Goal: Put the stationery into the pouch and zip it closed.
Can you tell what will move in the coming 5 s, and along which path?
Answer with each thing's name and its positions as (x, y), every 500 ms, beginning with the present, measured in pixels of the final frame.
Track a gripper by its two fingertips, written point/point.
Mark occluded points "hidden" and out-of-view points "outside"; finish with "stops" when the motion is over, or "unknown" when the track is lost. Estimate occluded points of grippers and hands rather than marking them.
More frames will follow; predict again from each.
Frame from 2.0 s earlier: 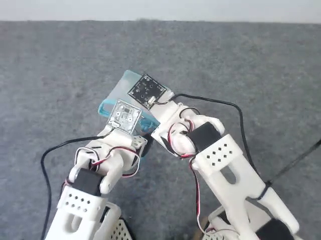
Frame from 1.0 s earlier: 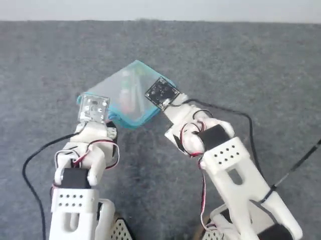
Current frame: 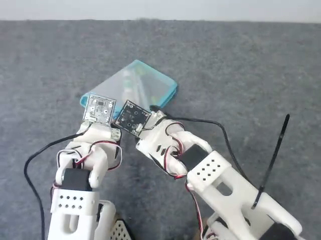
translucent pouch with blue zipper: (130, 94) (128, 93) (132, 95) (139, 97) (139, 97) (137, 96) (135, 94) (142, 100) (149, 106) (167, 134) (169, 138)
green and white glue stick: (127, 84) (125, 83) (128, 85) (135, 86) (135, 86) (133, 86) (132, 85) (138, 92) (144, 99) hidden hidden
left gripper: (106, 119)/(109, 119) (103, 118)/(106, 119) (101, 118)/(104, 118) (101, 118)/(104, 118) (101, 118)/(104, 118) (99, 118)/(102, 118) (98, 118)/(101, 118) (98, 116)/(102, 117) (99, 115)/(102, 115) (98, 117)/(101, 118) (101, 118)/(105, 119)
right gripper: (137, 121)/(150, 107) (128, 122)/(135, 109) (136, 131)/(141, 120) (156, 143)/(162, 133) (138, 143)/(145, 131) (130, 127)/(138, 113) (131, 115)/(138, 106) (139, 117)/(144, 111) (147, 119)/(150, 115) (159, 139)/(162, 135) (148, 148)/(149, 142)

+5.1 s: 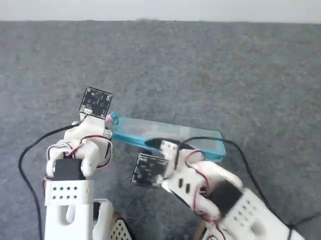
translucent pouch with blue zipper: (168, 138) (168, 133) (168, 129) (168, 131) (172, 132) (177, 133) (184, 113) (186, 114) (189, 115) (185, 107) (184, 111)
pink eraser: hidden hidden hidden hidden hidden hidden (160, 119) (158, 119) (157, 118) (151, 114) hidden
left gripper: (102, 119)/(106, 119) (103, 119)/(106, 119) (103, 119)/(106, 119) (103, 119)/(107, 119) (108, 120)/(112, 121) (116, 121)/(119, 123) (117, 118)/(120, 119) (113, 115)/(116, 117) (109, 113)/(113, 114) stops
right gripper: (144, 149)/(145, 143) (142, 135)/(144, 129) (140, 120)/(143, 116) (145, 121)/(148, 117) (154, 122)/(157, 118) (165, 119)/(168, 115) (168, 101)/(171, 97) (157, 99)/(161, 95) (147, 97)/(150, 94) (139, 92)/(142, 89) (141, 90)/(144, 87)

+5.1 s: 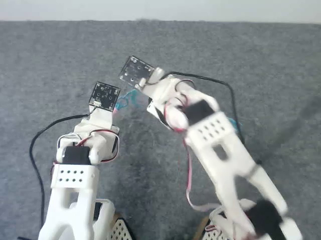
translucent pouch with blue zipper: (185, 113) (185, 150) (178, 142) (169, 141) (162, 137) (161, 135) (163, 143) (172, 151) (181, 160) (184, 163) (184, 163)
pink eraser: hidden (146, 157) (129, 164) (115, 133) (106, 115) hidden (103, 101) stops
green and white glue stick: hidden (182, 173) (174, 164) hidden hidden hidden hidden hidden (199, 143) stops
left gripper: (109, 115)/(112, 116) (109, 118)/(113, 119) (109, 119)/(113, 119) (102, 103)/(106, 104) (102, 90)/(107, 91) (110, 92)/(117, 96) (113, 105)/(125, 114) (119, 109)/(131, 117) (124, 113)/(138, 121) (129, 111)/(144, 118) (134, 105)/(149, 111)
right gripper: (142, 90)/(145, 86) (162, 98)/(167, 93) (148, 96)/(155, 88) (182, 86)/(189, 81) (202, 81)/(209, 78) (202, 87)/(208, 83) (200, 93)/(207, 89) (199, 97)/(205, 93) (198, 100)/(204, 97) (210, 102)/(217, 99) (232, 103)/(240, 101)

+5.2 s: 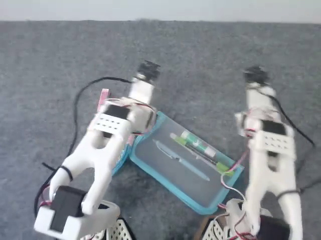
translucent pouch with blue zipper: (184, 163) (184, 163) (184, 161) (184, 159) (185, 157) (188, 148) (197, 125) (201, 113) stops
green and white glue stick: (199, 143) (199, 143) (198, 141) (197, 139) (197, 137) (197, 128) (197, 106) (194, 94) stops
left gripper: (135, 102)/(151, 108) (107, 97)/(124, 100) (107, 97)/(124, 100) (107, 97)/(124, 100) (107, 97)/(124, 100) (107, 97)/(124, 100) (107, 97)/(124, 100) (67, 96)/(84, 92) (40, 107)/(55, 101) (28, 112)/(43, 104) (27, 110)/(41, 102)
right gripper: (241, 103)/(249, 101) (214, 161)/(227, 152) (211, 144)/(223, 136) (207, 128)/(219, 119) (200, 146)/(212, 136) (213, 137)/(221, 129) (219, 107)/(223, 103) (200, 88)/(209, 82) (164, 98)/(175, 92) (143, 136)/(155, 134) (139, 147)/(152, 145)

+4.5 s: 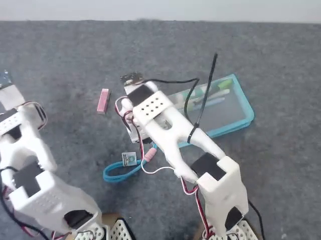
translucent pouch with blue zipper: (201, 113) (201, 113) (201, 113) (201, 113) (205, 107) (211, 105) (218, 103) (224, 101) (225, 102) (229, 103) (232, 101)
pink eraser: (103, 101) (103, 101) (103, 101) (103, 101) (103, 101) (103, 101) (103, 101) (103, 101) hidden (103, 102) (123, 94)
left gripper: (28, 112)/(43, 104) (27, 110)/(41, 102) (25, 108)/(40, 100) (25, 108)/(40, 100) (25, 106)/(41, 100) (45, 105)/(63, 102) (71, 104)/(91, 105) (91, 104)/(113, 106) (92, 102)/(108, 105) (99, 99)/(108, 103) (126, 93)/(133, 100)
right gripper: (143, 136)/(155, 134) (139, 147)/(152, 145) (140, 151)/(153, 150) (144, 154)/(151, 153) (155, 138)/(161, 136) (172, 129)/(178, 126) (190, 122)/(195, 120) (205, 116)/(210, 114) (205, 117)/(210, 115) (211, 121)/(216, 118) (214, 120)/(219, 118)

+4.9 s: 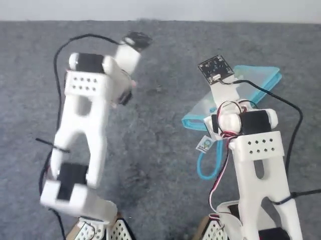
translucent pouch with blue zipper: (232, 100) (232, 105) (232, 109) (231, 110) (230, 111) (232, 111) (235, 111) (235, 110) (235, 110) (234, 109) (233, 109)
pink eraser: (123, 94) hidden hidden hidden (156, 191) (157, 192) (158, 193) hidden hidden hidden hidden
left gripper: (120, 90)/(127, 97) (151, 105)/(156, 112) (181, 120)/(185, 128) (183, 120)/(189, 129) (172, 108)/(181, 121) (166, 134)/(169, 147) (161, 169)/(156, 182) (161, 173)/(155, 185) (164, 155)/(162, 165) (171, 136)/(173, 144) (179, 124)/(182, 132)
right gripper: (214, 119)/(219, 117) (212, 124)/(218, 120) (211, 128)/(217, 124) (211, 129)/(218, 125) (211, 129)/(218, 125) (216, 129)/(223, 124) (223, 128)/(230, 124) (224, 128)/(231, 124) (222, 129)/(229, 125) (219, 128)/(226, 124) (216, 126)/(223, 122)

